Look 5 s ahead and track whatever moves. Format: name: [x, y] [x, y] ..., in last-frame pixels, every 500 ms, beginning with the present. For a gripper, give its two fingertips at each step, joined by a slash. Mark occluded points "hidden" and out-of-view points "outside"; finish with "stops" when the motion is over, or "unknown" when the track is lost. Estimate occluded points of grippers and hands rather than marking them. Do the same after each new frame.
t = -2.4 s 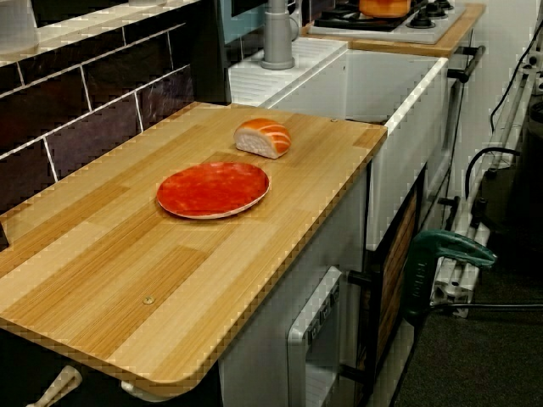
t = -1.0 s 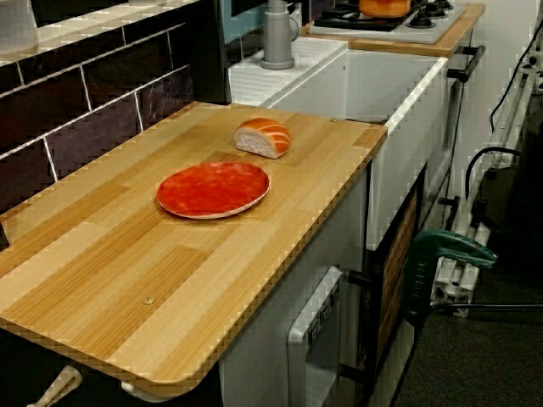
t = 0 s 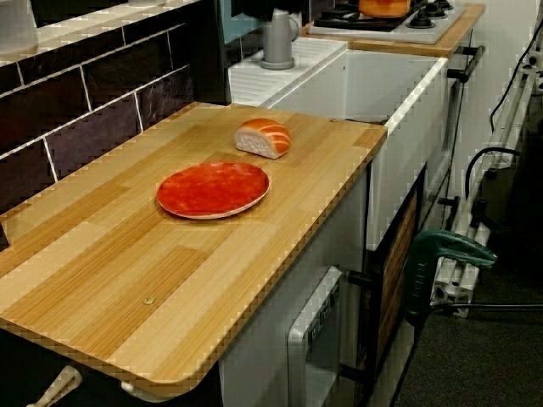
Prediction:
toy salmon sushi: [262, 138] [262, 138] [262, 138] [262, 138] [260, 139] [257, 137] [254, 120] [246, 130] [236, 159] [227, 182] [228, 182]
black robot gripper: [259, 19]/[294, 12] [261, 63]/[292, 56] [260, 100]/[292, 90] [256, 124]/[291, 110] [249, 138]/[282, 124] [243, 144]/[272, 130] [240, 127]/[268, 113] [232, 136]/[259, 120] [220, 163]/[247, 143] [212, 185]/[238, 162] [215, 188]/[242, 164]

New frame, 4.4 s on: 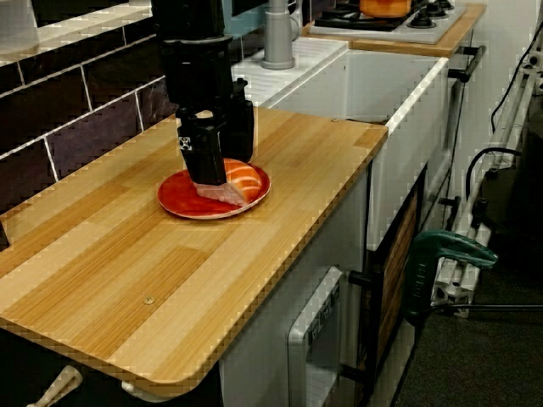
toy salmon sushi: [227, 181] [228, 182] [228, 182] [233, 170] [242, 150] [278, 64] [288, 72] [292, 104] [296, 136] stops
black robot gripper: [211, 184]/[237, 162] [214, 187]/[241, 164] [218, 190]/[245, 165] [225, 184]/[252, 159] [236, 170]/[260, 147] [272, 79]/[297, 63] [281, 80]/[308, 66] [284, 105]/[314, 90] [287, 130]/[320, 114] [285, 122]/[320, 108] [283, 114]/[320, 103]

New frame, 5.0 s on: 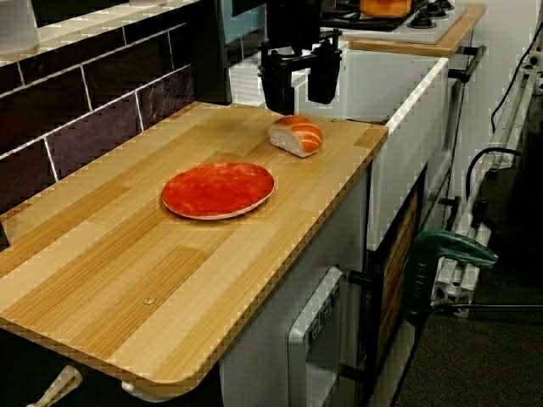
toy salmon sushi: [296, 136] [296, 136] [290, 125] [276, 100] [262, 75] [238, 98] [224, 125] [227, 154] [230, 184] [233, 174] [235, 163]
black robot gripper: [283, 114]/[320, 103] [286, 136]/[321, 123] [283, 139]/[317, 126] [270, 115]/[302, 103] [258, 91]/[288, 80] [233, 117]/[263, 104] [219, 139]/[250, 123] [222, 157]/[255, 137] [224, 175]/[259, 150] [225, 169]/[257, 147] [226, 164]/[256, 143]

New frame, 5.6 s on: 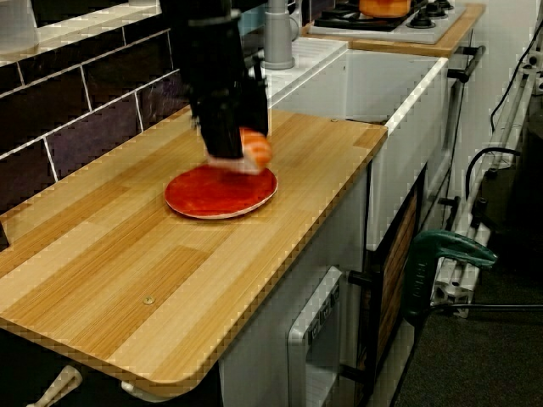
toy salmon sushi: [238, 151] [246, 100] [254, 49] [261, 8] [269, 6] [277, 4] [284, 2] [281, 3] [272, 11] [253, 31] [234, 51]
black robot gripper: [227, 158]/[254, 139] [236, 103]/[261, 89] [244, 49]/[268, 40] [250, 5]/[274, 0] outside outside outside outside outside outside [227, 46]/[257, 41]

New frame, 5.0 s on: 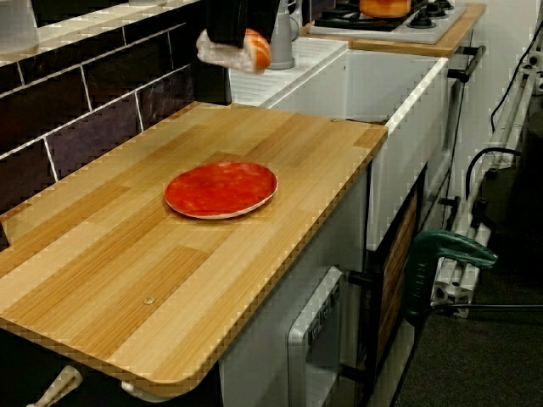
toy salmon sushi: [234, 51] [222, 102] [215, 141] [208, 180] [206, 188] [207, 187] [212, 182] [217, 178] [230, 166] [246, 153] [255, 146]
red plate: [221, 190] [222, 190] [222, 191] [222, 191] [222, 192] [223, 191] [227, 185] [232, 180] [235, 176] [240, 170] [246, 163]
black robot gripper: [227, 46]/[257, 41] [214, 98]/[245, 89] [216, 126]/[247, 112] [218, 154]/[250, 135] [196, 187]/[231, 165] [173, 214]/[210, 192] [167, 218]/[204, 196] [161, 222]/[197, 200] [170, 200]/[206, 179] [186, 176]/[221, 155] [191, 175]/[227, 153]

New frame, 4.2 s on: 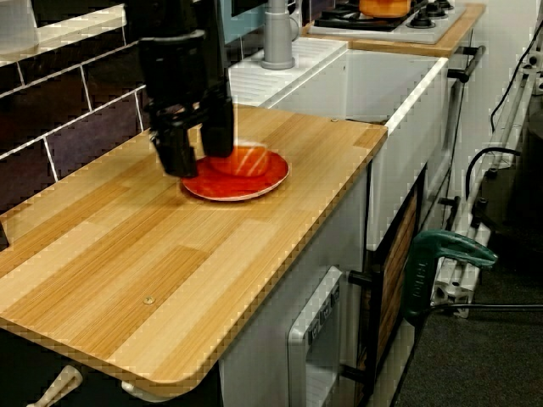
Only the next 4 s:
toy salmon sushi: [240, 158] [250, 151] [259, 144] [263, 141] [264, 141] [273, 138] [286, 131] stops
red plate: [236, 175] [242, 167] [249, 160] [251, 157] [251, 157] [259, 153] [271, 147] stops
black robot gripper: [182, 176]/[218, 156] [188, 176]/[223, 154] [194, 175]/[229, 152] [192, 179]/[227, 156] [206, 178]/[241, 157] [223, 170]/[257, 149] [236, 157]/[271, 137] [247, 135]/[282, 115] [258, 113]/[292, 93]

